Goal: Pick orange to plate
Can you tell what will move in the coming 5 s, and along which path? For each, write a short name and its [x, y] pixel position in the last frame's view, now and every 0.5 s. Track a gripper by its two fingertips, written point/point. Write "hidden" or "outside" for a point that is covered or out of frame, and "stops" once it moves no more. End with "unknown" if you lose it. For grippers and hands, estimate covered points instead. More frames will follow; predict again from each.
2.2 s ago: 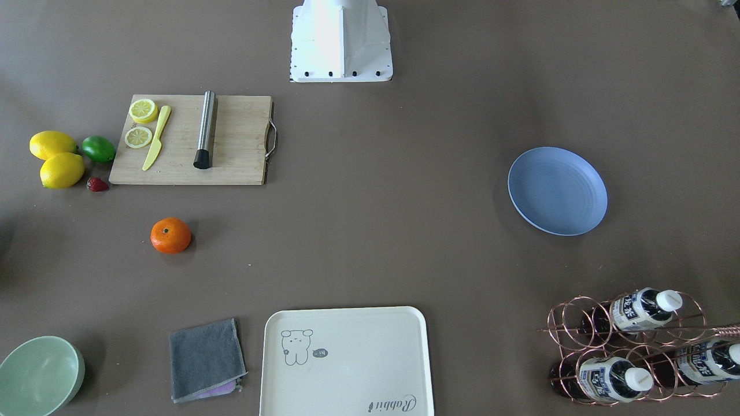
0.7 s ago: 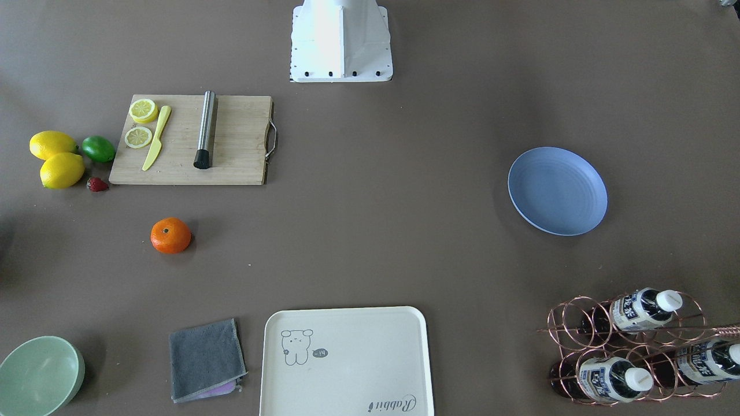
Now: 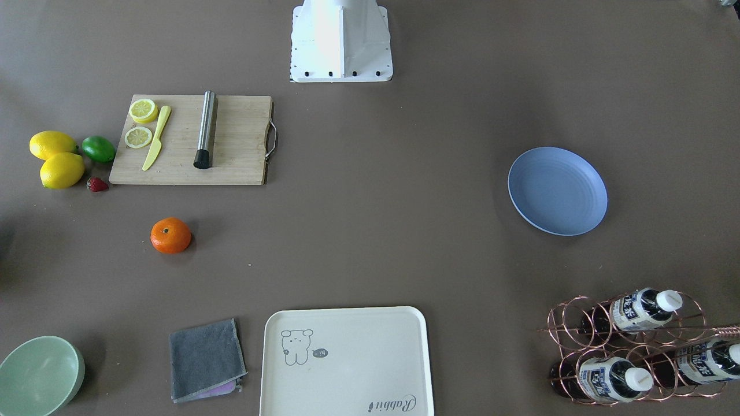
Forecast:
blue plate: [557, 191] [557, 191] [557, 191] [557, 191] [557, 191] [554, 191] [509, 200] [453, 211] [403, 217] [364, 212] [342, 209]
robot's left gripper: outside outside outside/[709, 171] [658, 193]/[623, 184] [618, 201]/[588, 195] [600, 200]/[581, 195] [587, 197]/[585, 197] [542, 206]/[541, 206] [432, 215]/[430, 214] [393, 205]/[390, 204] [441, 211]/[413, 206]
robot's right gripper: outside outside outside [2, 202]/outside [10, 199]/outside [12, 200]/outside [13, 200]/outside [16, 200]/outside [19, 201]/outside [22, 201]/outside [63, 208]/[15, 212]

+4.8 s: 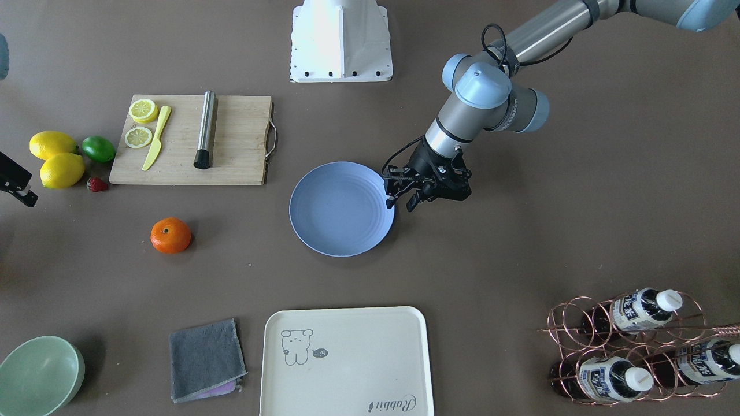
orange: [171, 236] [171, 236] [171, 236] [171, 235] [171, 234] [171, 233] [170, 233] [173, 232] [195, 225] [216, 217] [266, 210]
robot's left gripper: [403, 206]/[389, 204] [531, 212]/[490, 204] [728, 200]/[677, 187] outside outside outside outside outside outside outside outside
robot's right gripper: [34, 203]/outside [111, 218]/[62, 219] [156, 221]/[108, 221] [173, 226]/[127, 227] [188, 232]/[145, 235] [198, 233]/[155, 235] [199, 233]/[155, 235] [199, 232]/[156, 235] [198, 232]/[157, 234] [201, 227]/[173, 228] [292, 212]/[264, 207]

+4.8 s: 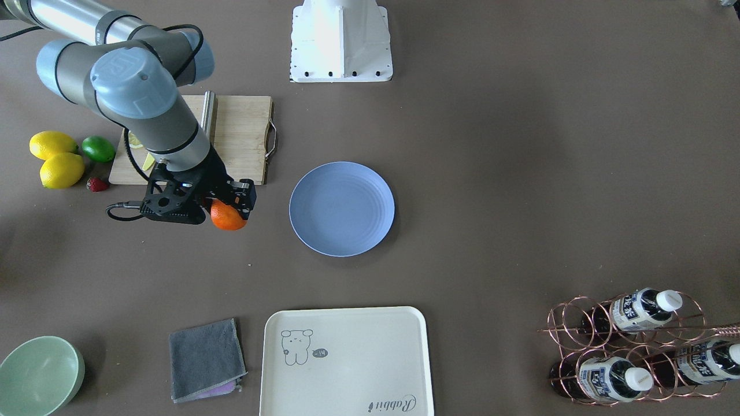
orange: [228, 213] [316, 206] [328, 207] [333, 208] stops
robot's right gripper: [245, 216]/[217, 214] [335, 211]/[310, 205] [352, 207]/[327, 201] [353, 211]/[328, 205] [357, 213]/[323, 205] [337, 223]/[292, 215] [156, 251]/[100, 248] outside outside outside outside

